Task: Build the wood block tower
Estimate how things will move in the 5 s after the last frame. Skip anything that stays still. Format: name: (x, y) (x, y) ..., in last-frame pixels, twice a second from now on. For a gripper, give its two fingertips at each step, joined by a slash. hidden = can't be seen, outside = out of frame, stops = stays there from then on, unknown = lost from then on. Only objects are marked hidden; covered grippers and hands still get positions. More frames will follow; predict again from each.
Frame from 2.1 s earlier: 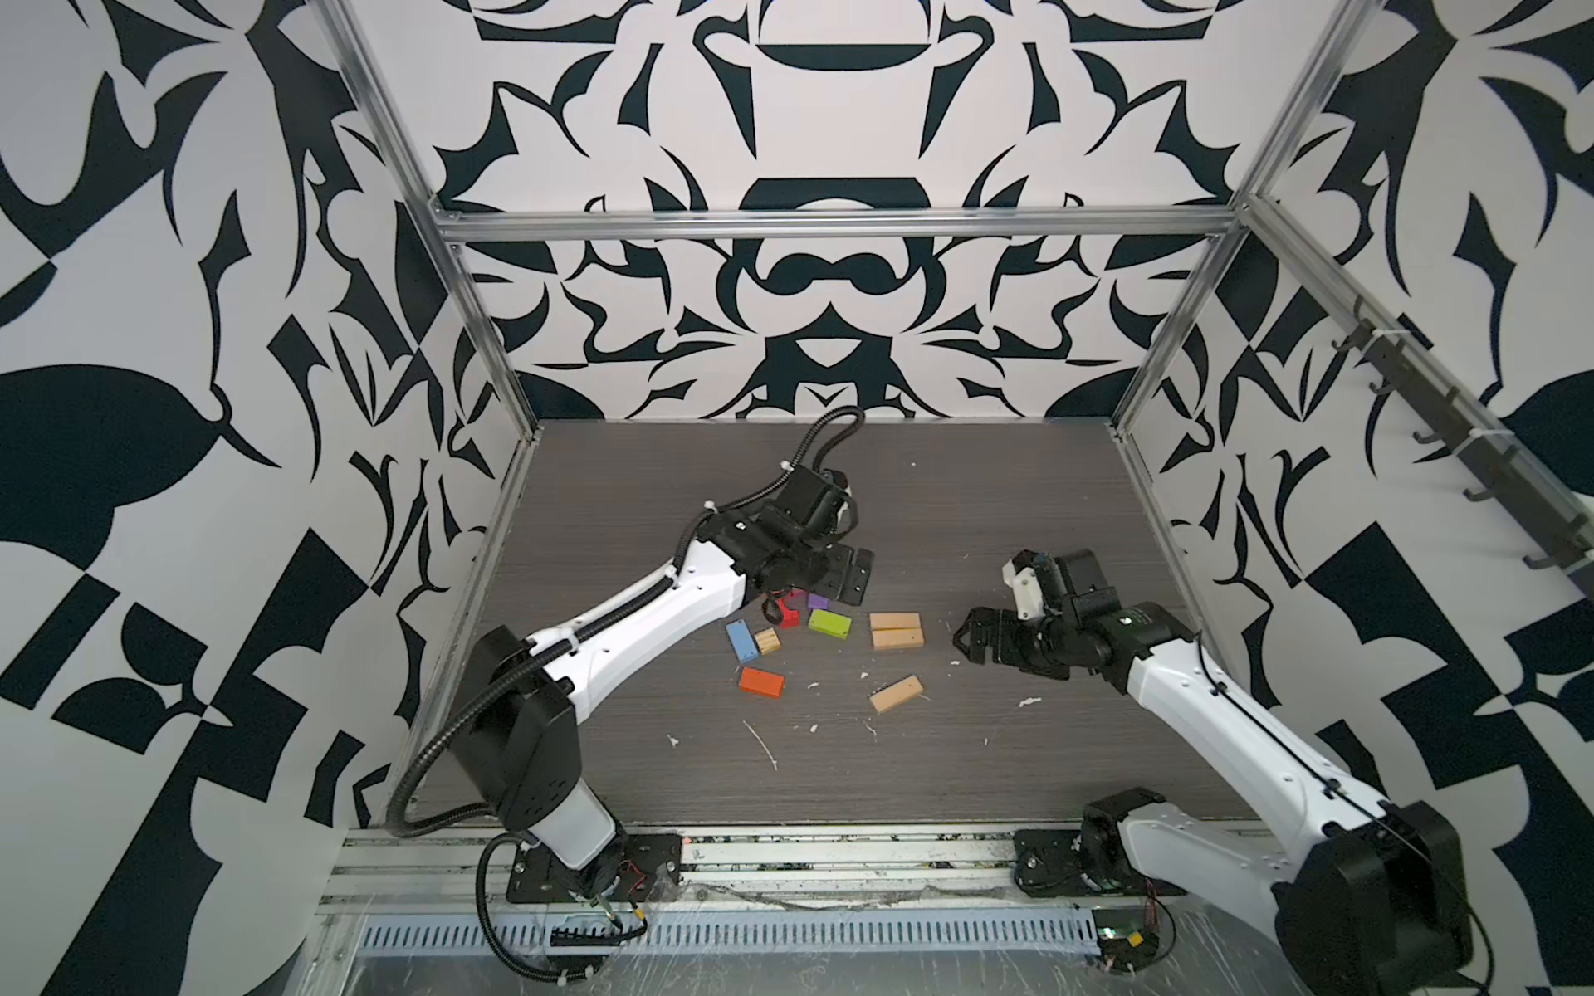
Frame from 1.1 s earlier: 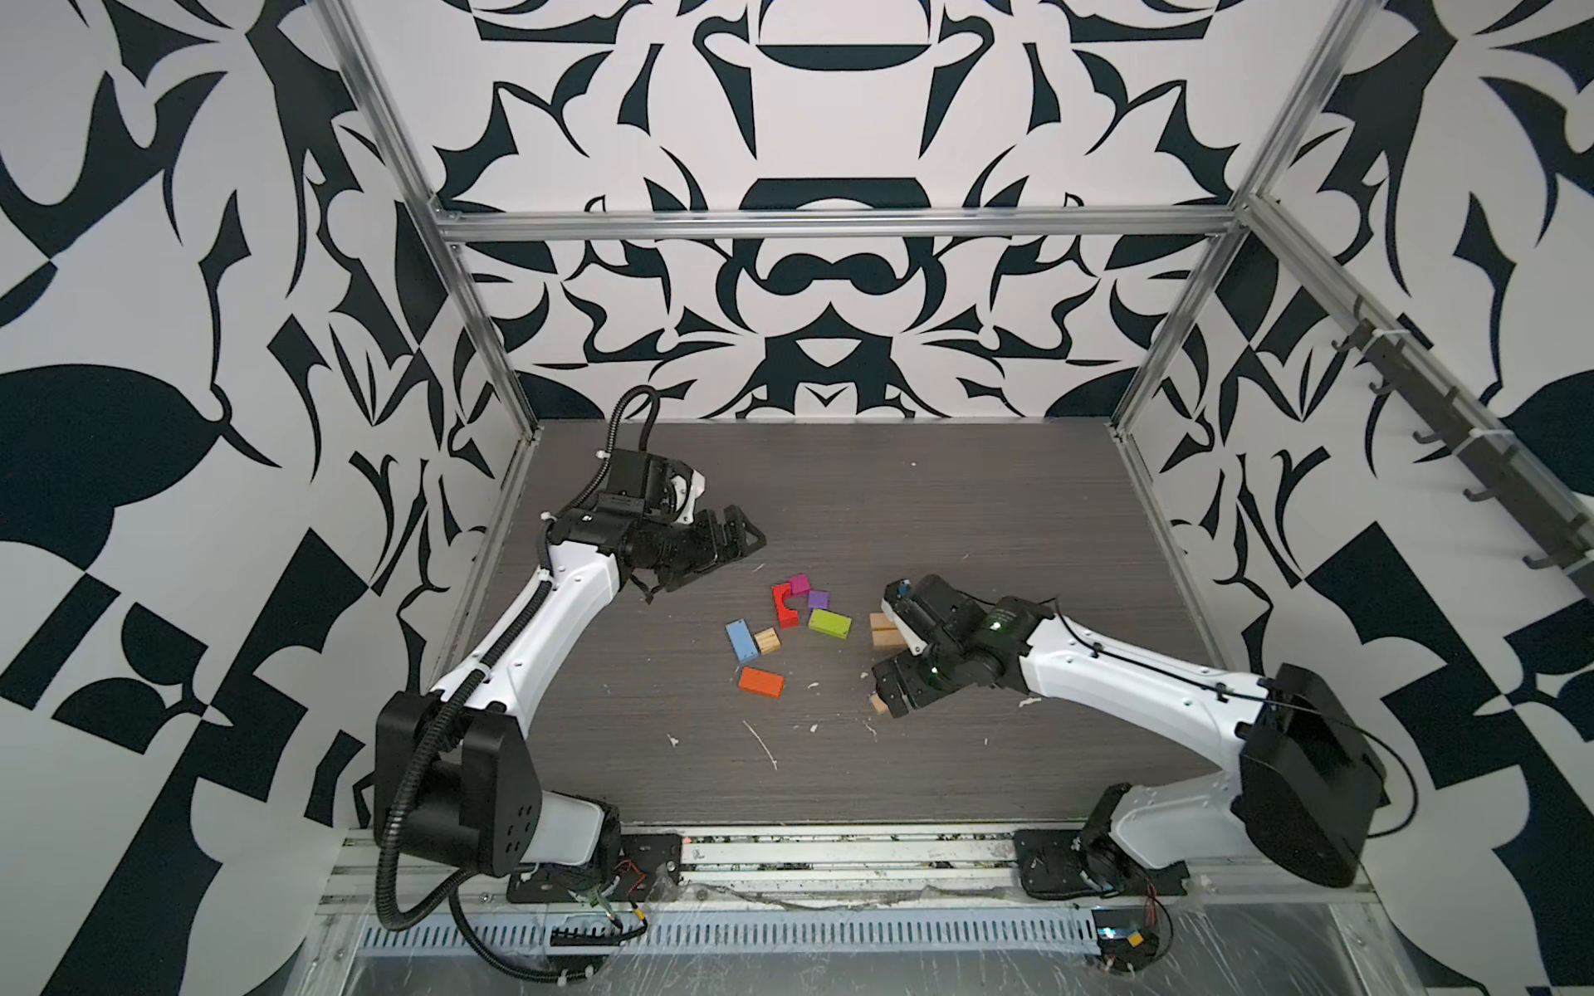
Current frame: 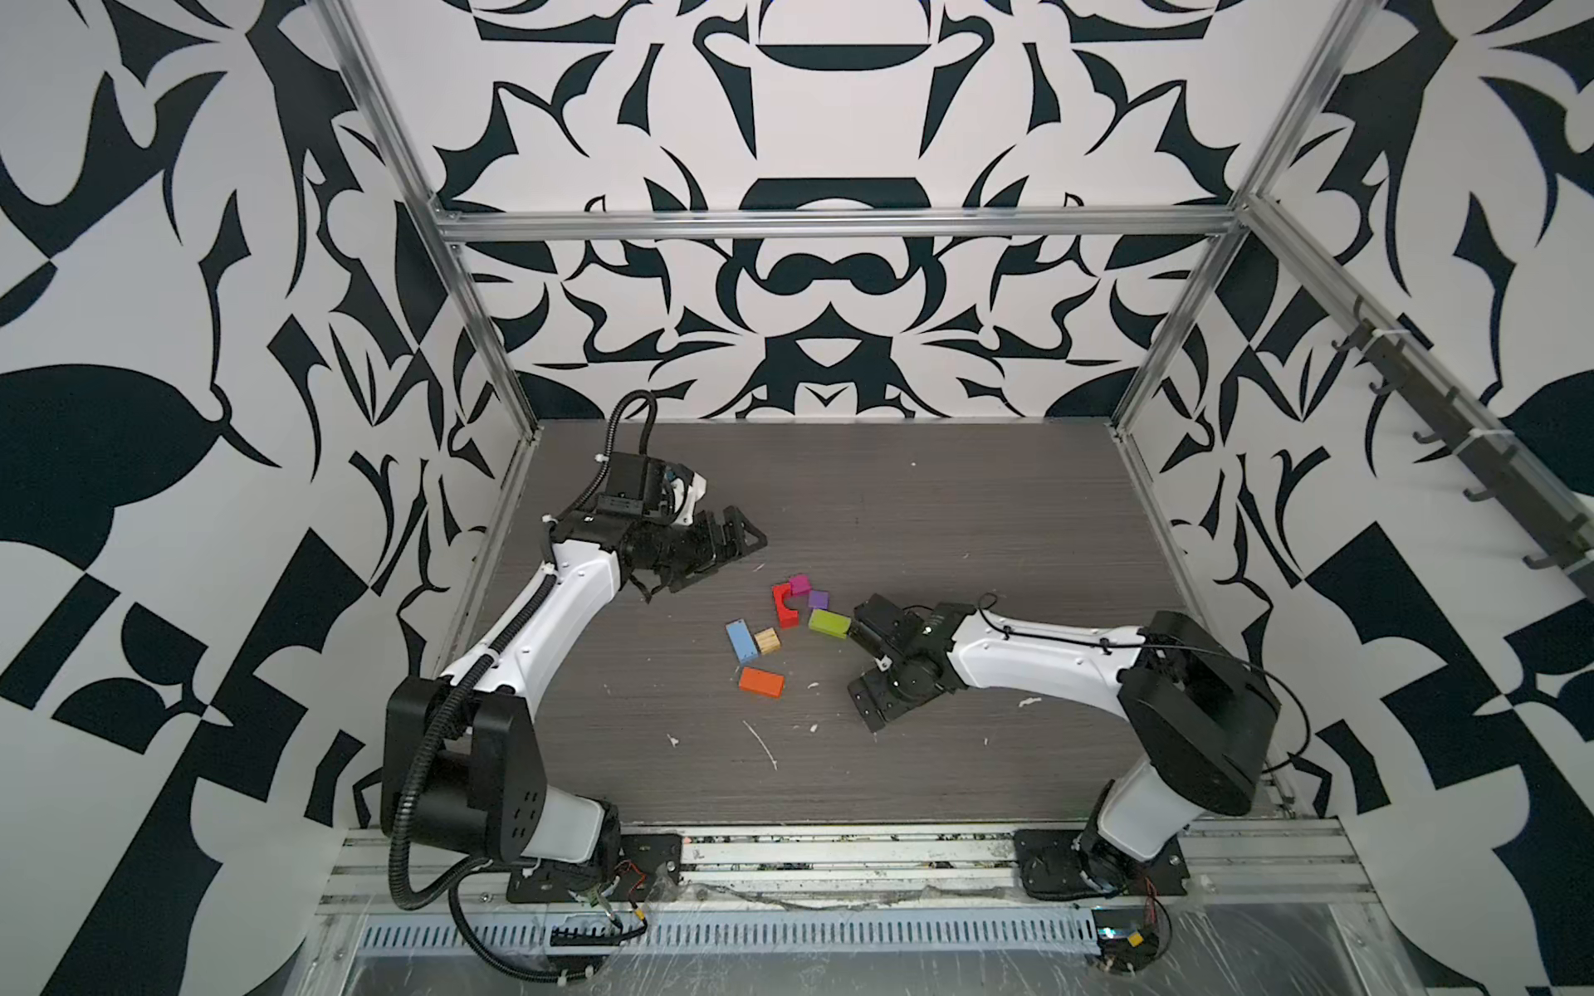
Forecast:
robot's right gripper: (866, 711)/(920, 682) (872, 705)/(919, 685) (884, 689)/(927, 679) (886, 672)/(930, 670) (882, 665)/(925, 663) (880, 657)/(923, 654) (879, 655)/(923, 653) (874, 652)/(926, 649) (871, 651)/(930, 648) (867, 640)/(929, 637) (862, 628)/(922, 622)

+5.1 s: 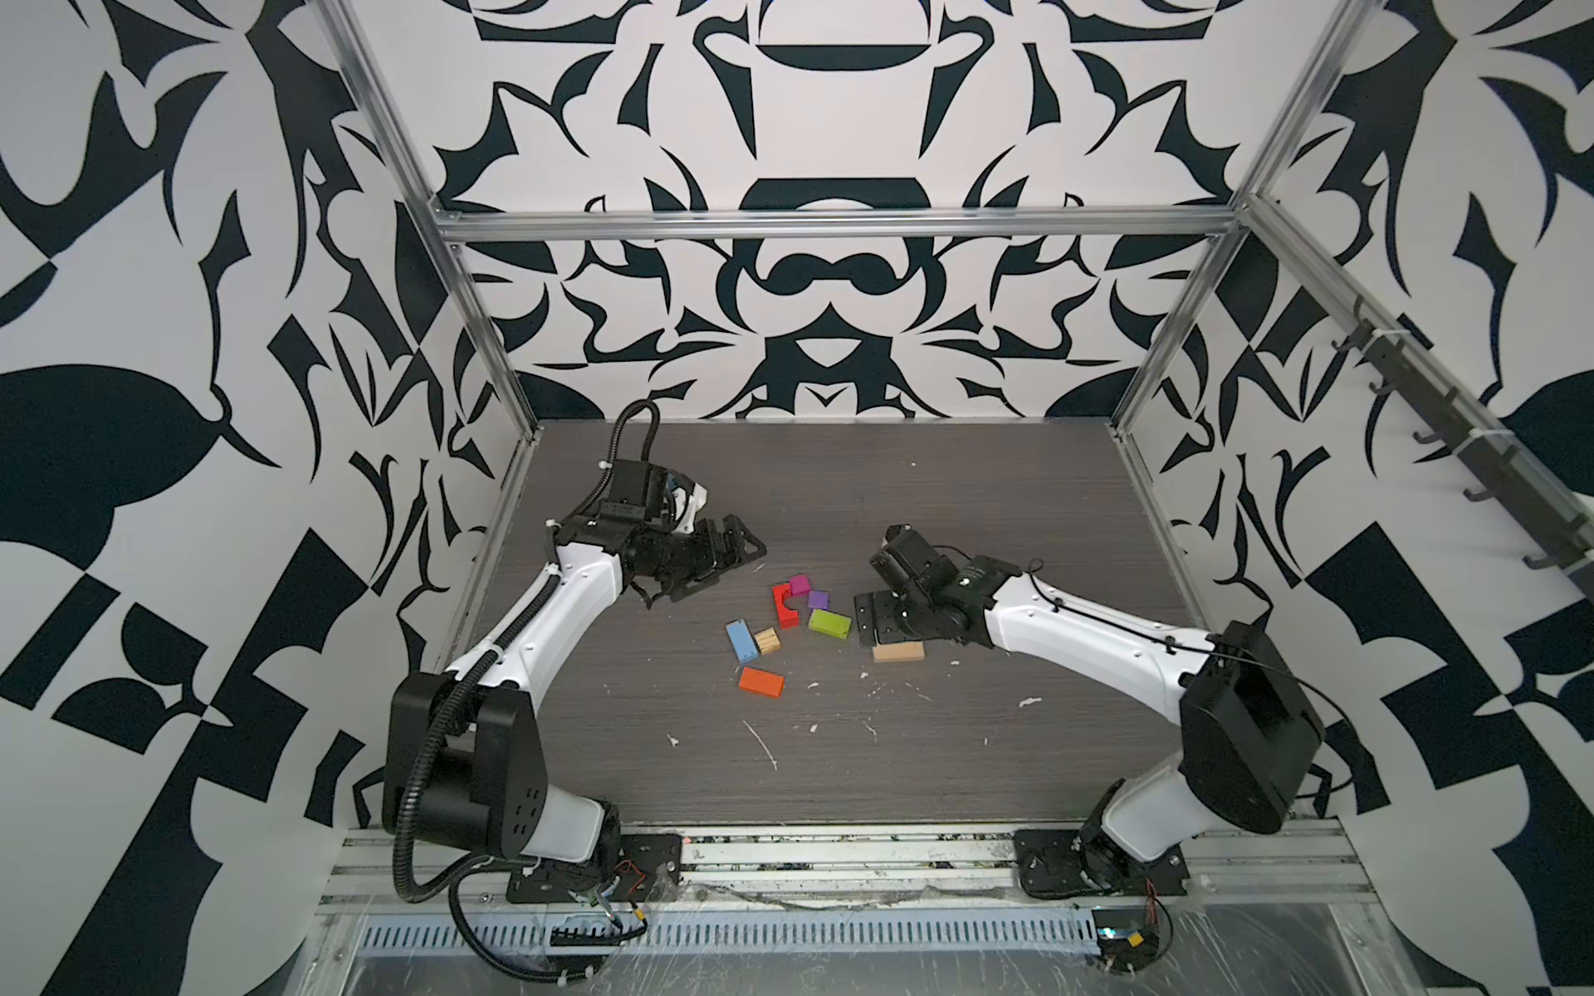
robot's left gripper: (718, 577)/(764, 551) (710, 613)/(759, 585) (707, 636)/(759, 608) (706, 648)/(752, 625) (712, 651)/(754, 632) (716, 650)/(752, 636) (719, 651)/(755, 637) (719, 652)/(748, 642) (719, 650)/(740, 644) (720, 649)/(739, 644) (726, 625)/(746, 619)

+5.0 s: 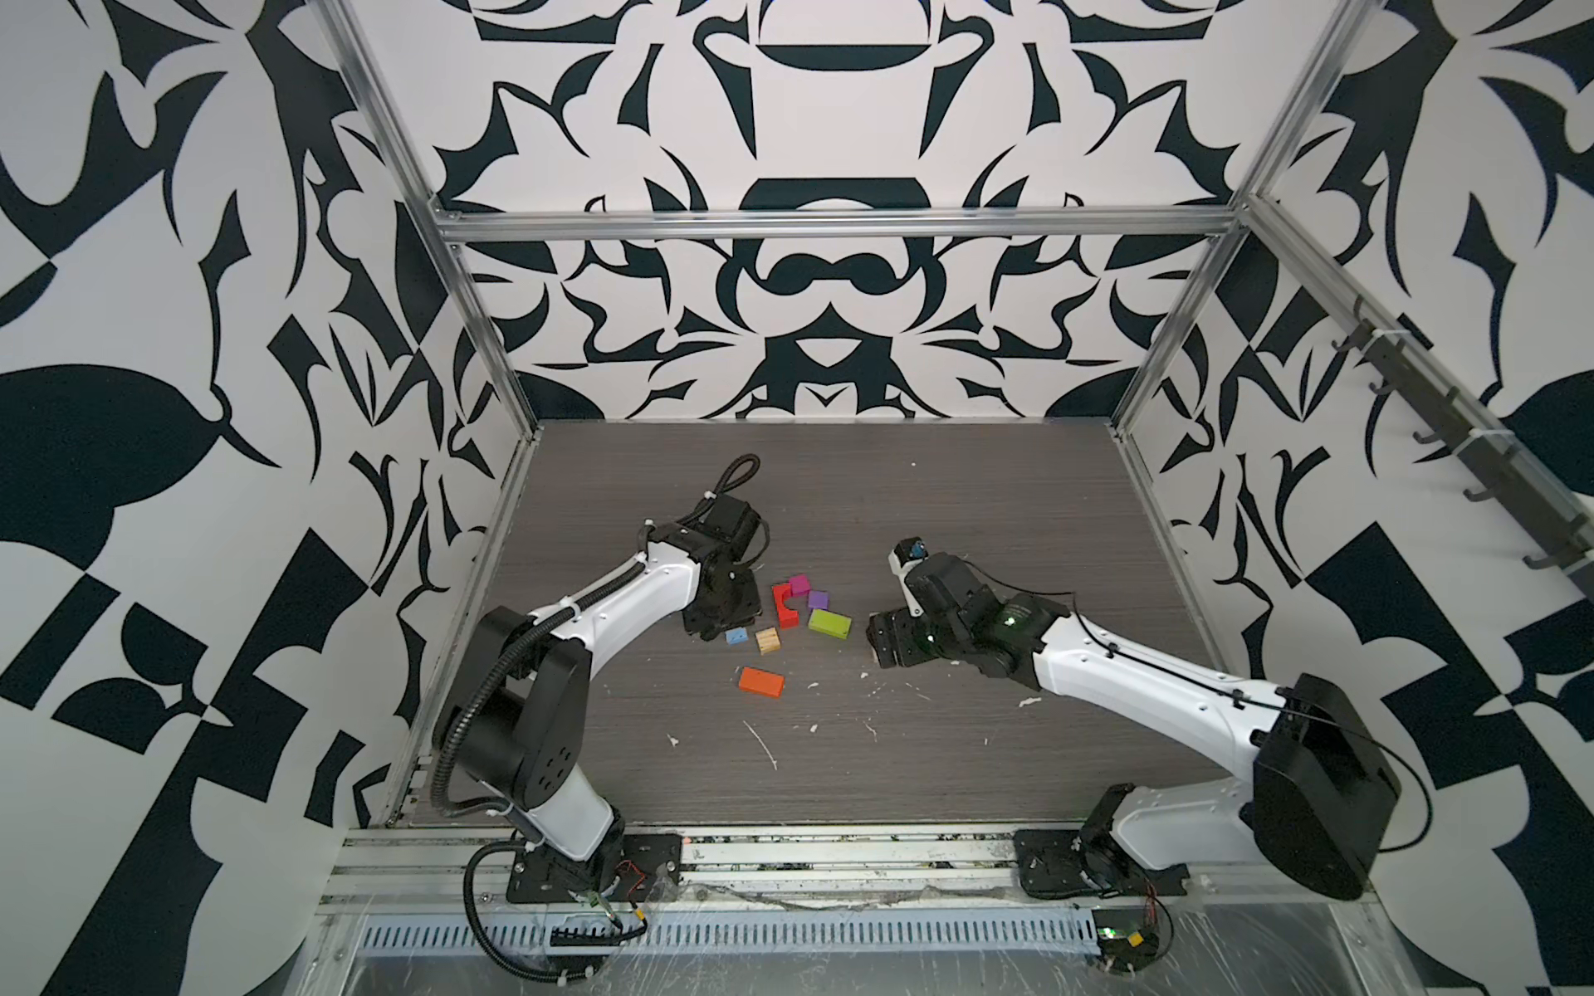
blue rectangular block: (732, 625) (762, 610) (802, 600) (847, 603) (879, 613) (888, 621) stops
robot's left gripper: (726, 625)/(746, 619) (755, 607)/(774, 602) (797, 599)/(816, 593) (841, 603)/(859, 597) (876, 611)/(895, 606) (882, 624)/(900, 618) stops
robot's right gripper: (868, 635)/(920, 621) (871, 630)/(923, 616) (884, 626)/(938, 613) (901, 638)/(958, 623) (913, 641)/(971, 626) stops

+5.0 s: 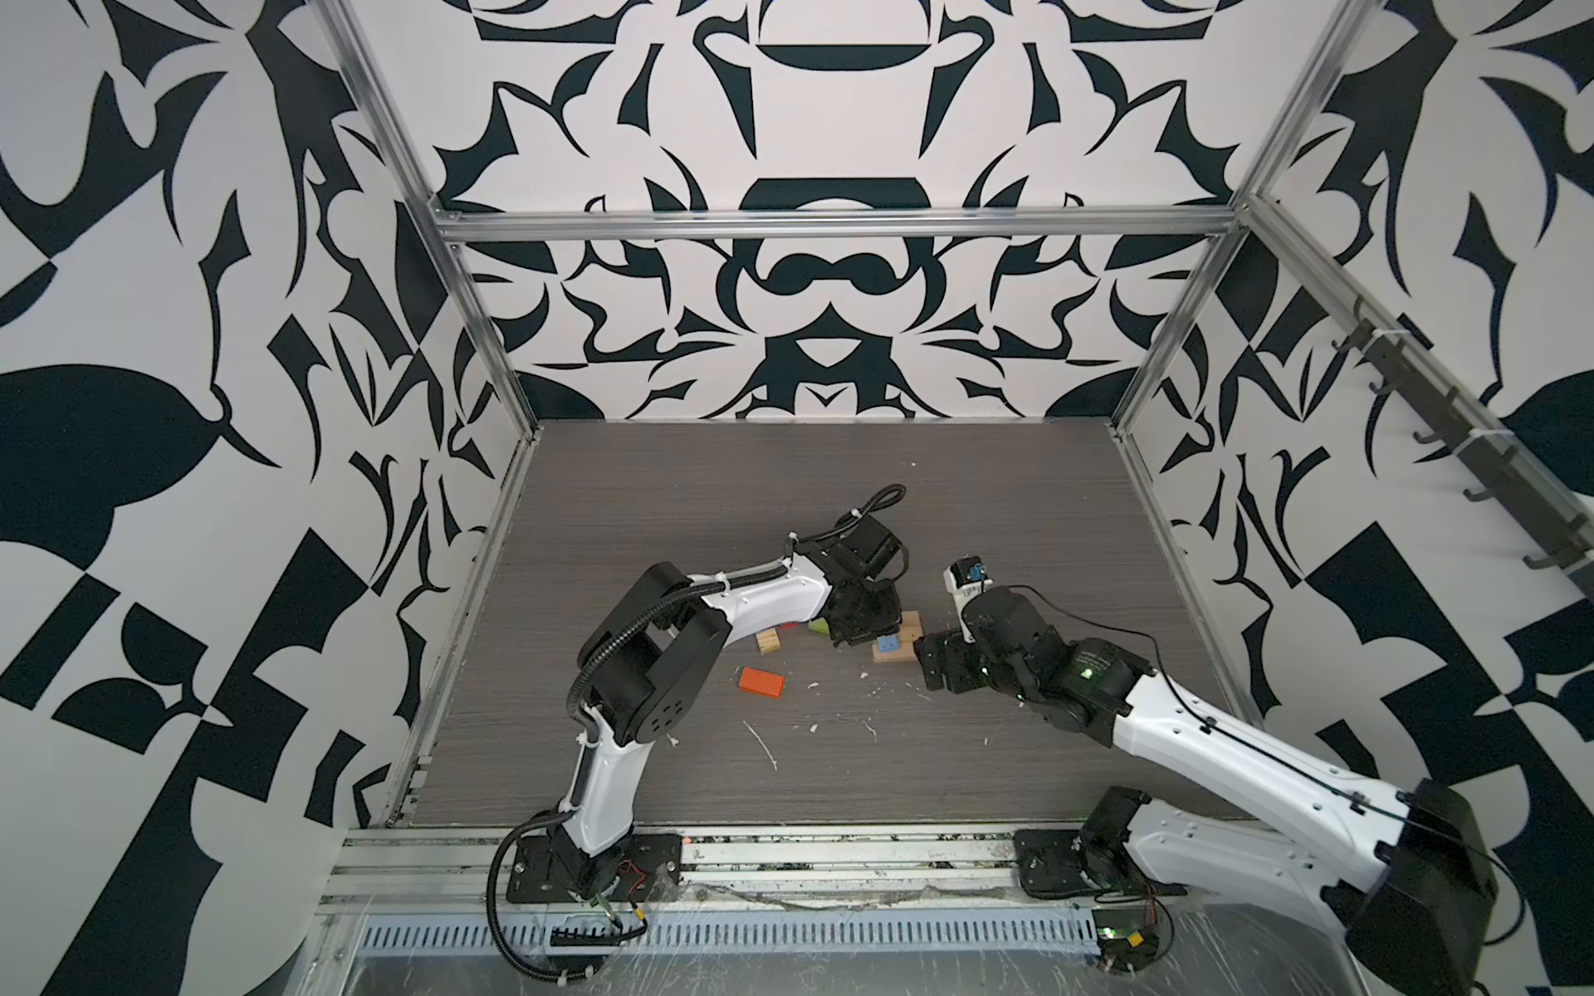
robot's left gripper: (879, 634)/(898, 629) (878, 635)/(900, 628) (879, 634)/(903, 627) (879, 633)/(905, 625) (892, 602)/(918, 594) (836, 568)/(866, 557) (748, 588)/(797, 565) (706, 604)/(764, 575) stops
robot's right gripper: (915, 648)/(973, 634) (915, 648)/(973, 634) (915, 648)/(973, 634) (914, 647)/(972, 634) (910, 649)/(967, 634) (882, 639)/(932, 615) (846, 630)/(881, 605) (821, 628)/(847, 603) (822, 636)/(840, 614) stops

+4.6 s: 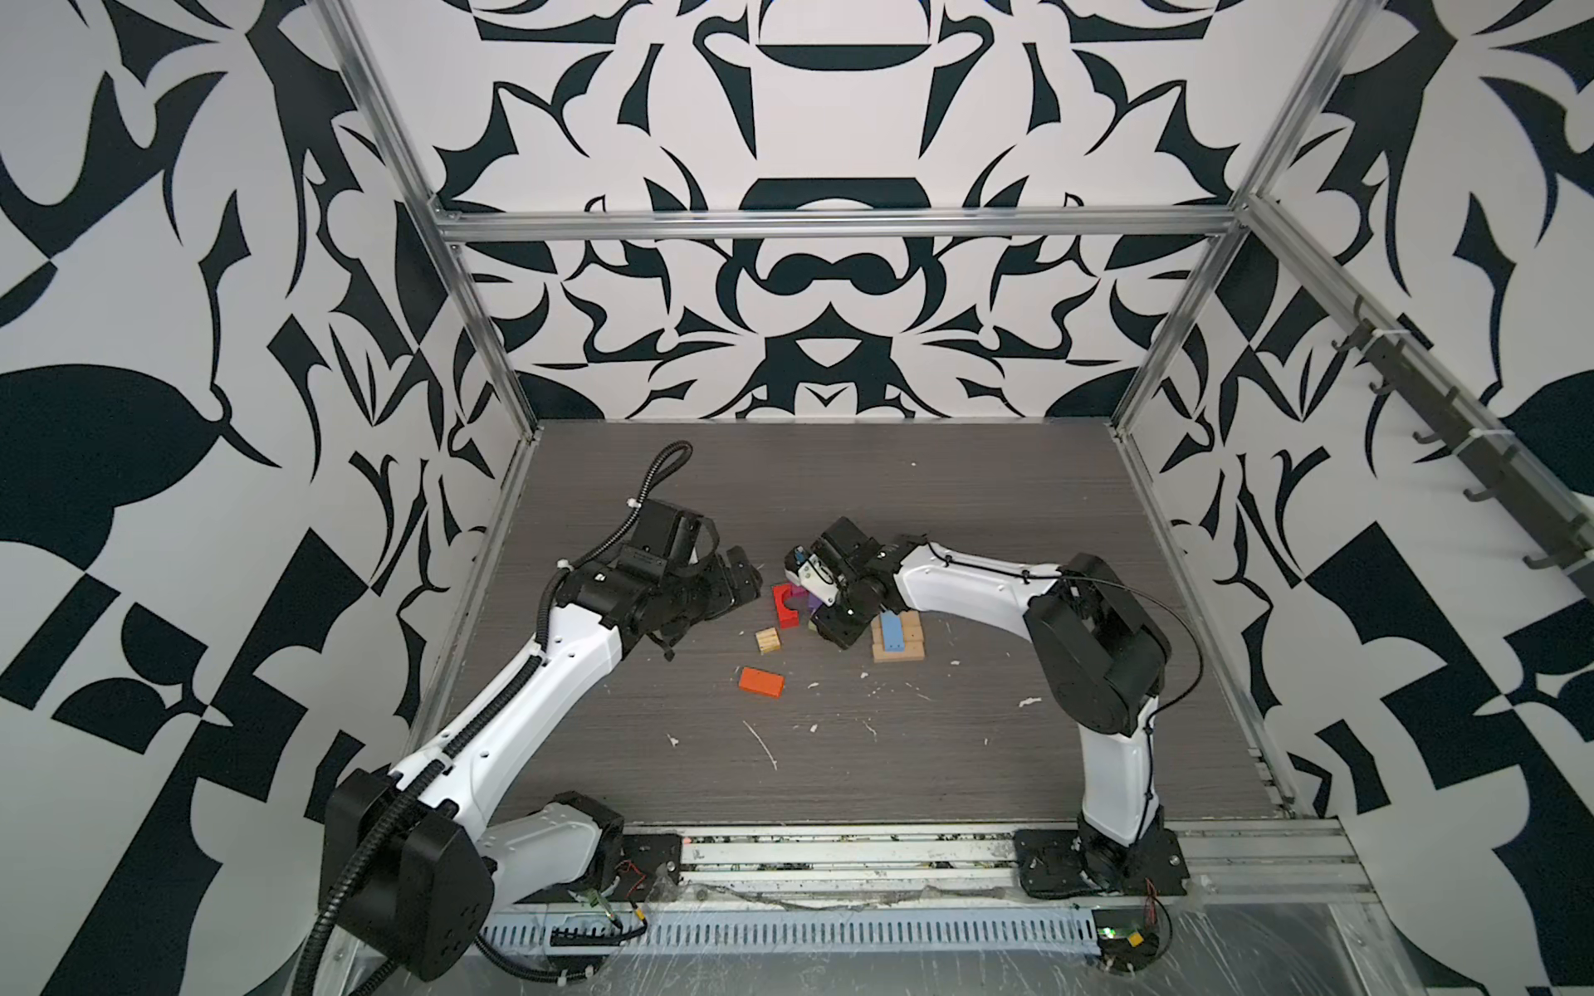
green rectangular block: hidden (829, 622) hidden hidden (869, 575) (898, 610) (915, 620) stops
robot's left gripper: (701, 610)/(759, 579) (711, 609)/(767, 578) (712, 609)/(767, 578) (716, 607)/(770, 575) (731, 606)/(782, 575) (764, 616)/(815, 590) (804, 617)/(854, 596) stops
robot's right gripper: (821, 636)/(838, 616) (822, 636)/(837, 618) (824, 639)/(835, 624) (825, 626)/(837, 615) (863, 591)/(877, 585) (895, 622)/(910, 618) (913, 631)/(928, 630) stops

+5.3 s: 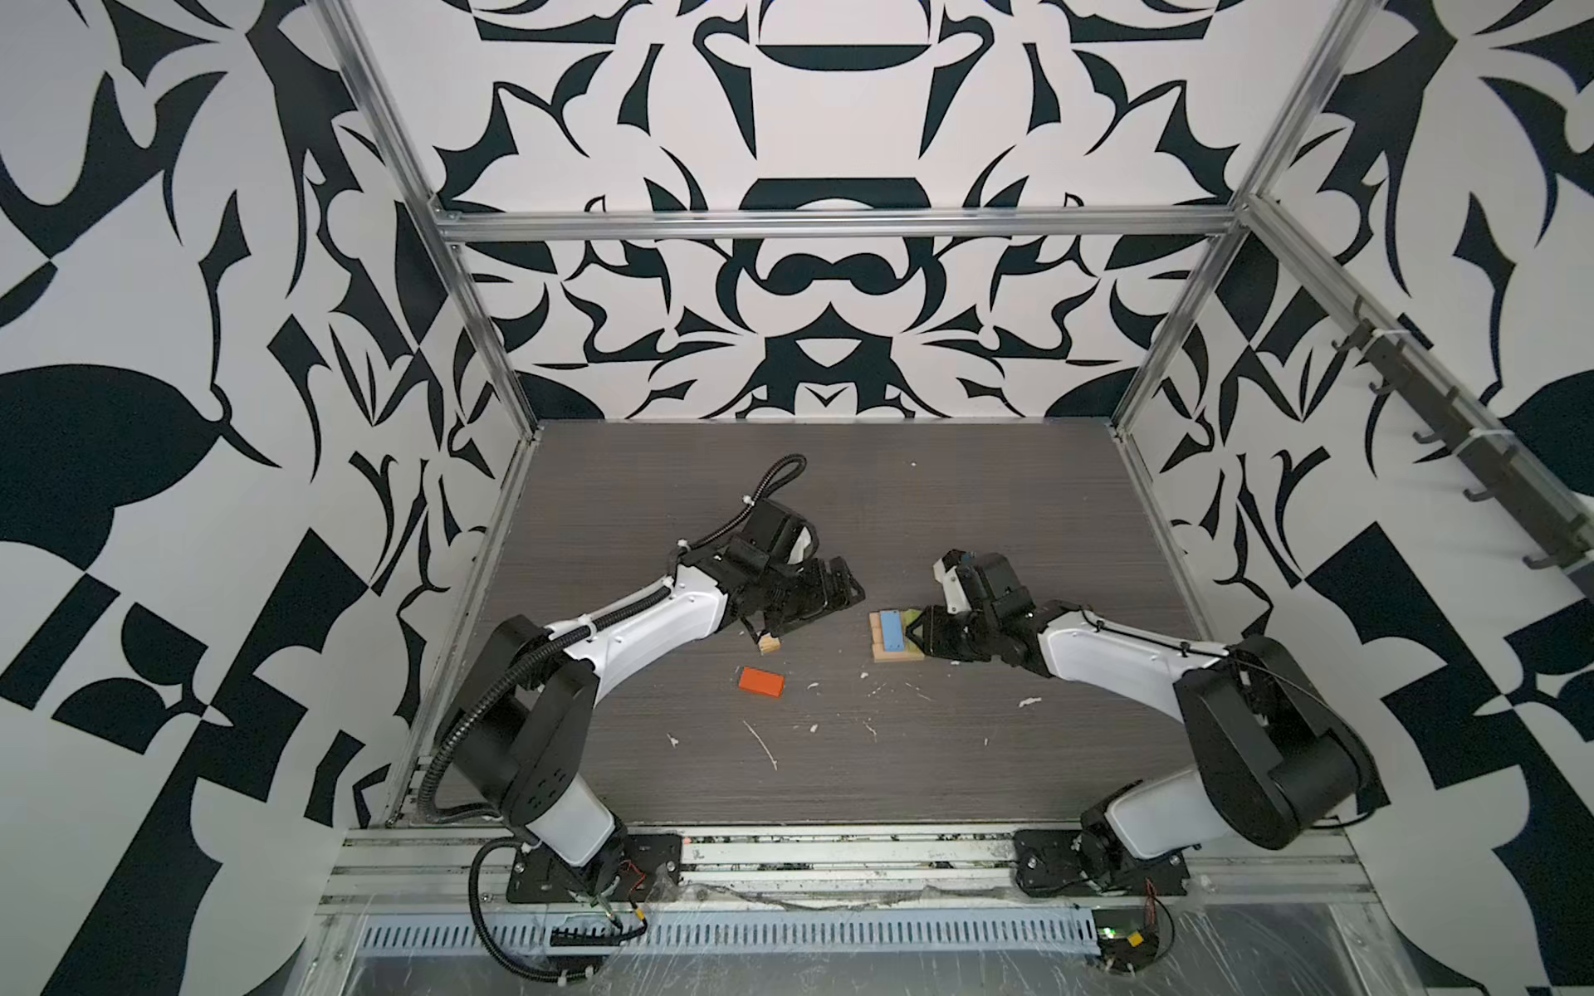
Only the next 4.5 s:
robot's left gripper: (815, 618)/(865, 596) (815, 617)/(865, 596) (816, 619)/(866, 598) (832, 621)/(882, 600) (854, 626)/(898, 601) (860, 636)/(901, 607) stops

